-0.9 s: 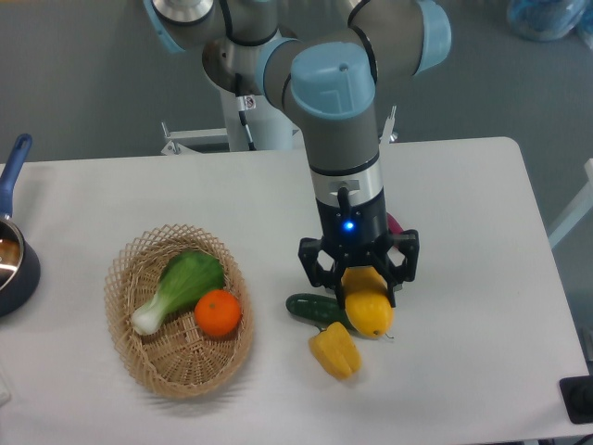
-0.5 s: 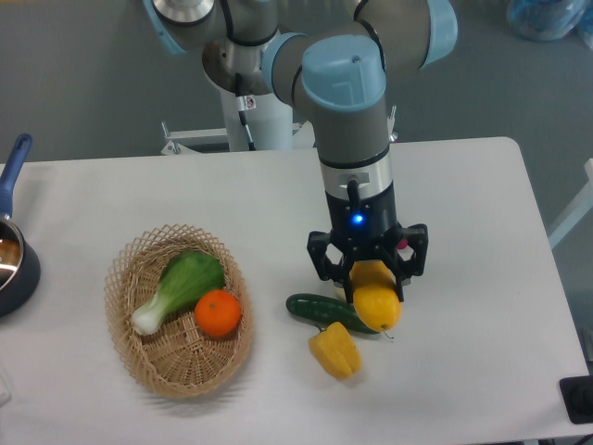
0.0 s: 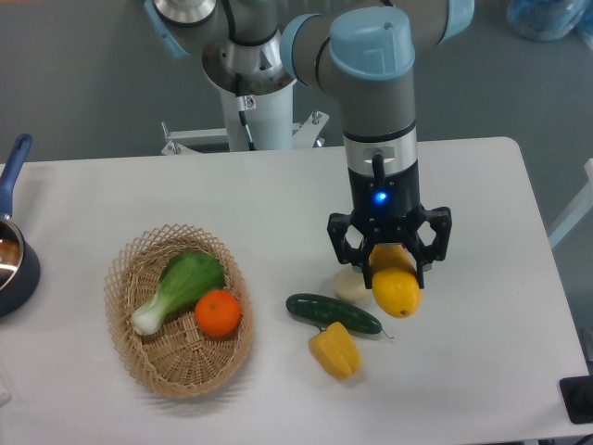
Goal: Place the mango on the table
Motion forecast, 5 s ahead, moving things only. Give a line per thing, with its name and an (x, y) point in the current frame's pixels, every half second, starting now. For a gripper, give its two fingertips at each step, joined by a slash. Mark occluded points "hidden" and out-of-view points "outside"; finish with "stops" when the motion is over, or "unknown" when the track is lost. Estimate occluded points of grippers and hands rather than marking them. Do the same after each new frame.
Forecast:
yellow mango: (393, 277) (409, 273) (422, 286) (426, 302) (430, 319) (432, 344) (426, 360) (420, 366) stops
gripper: (411, 285)/(380, 286) (425, 283)/(397, 278) (435, 297)/(412, 287) (433, 305)/(412, 293) (437, 327)/(416, 316) (446, 353)/(423, 343) (435, 374)/(412, 366) (429, 376)/(406, 368) (430, 376)/(406, 366) (439, 377)/(399, 362) (489, 366)/(426, 349)

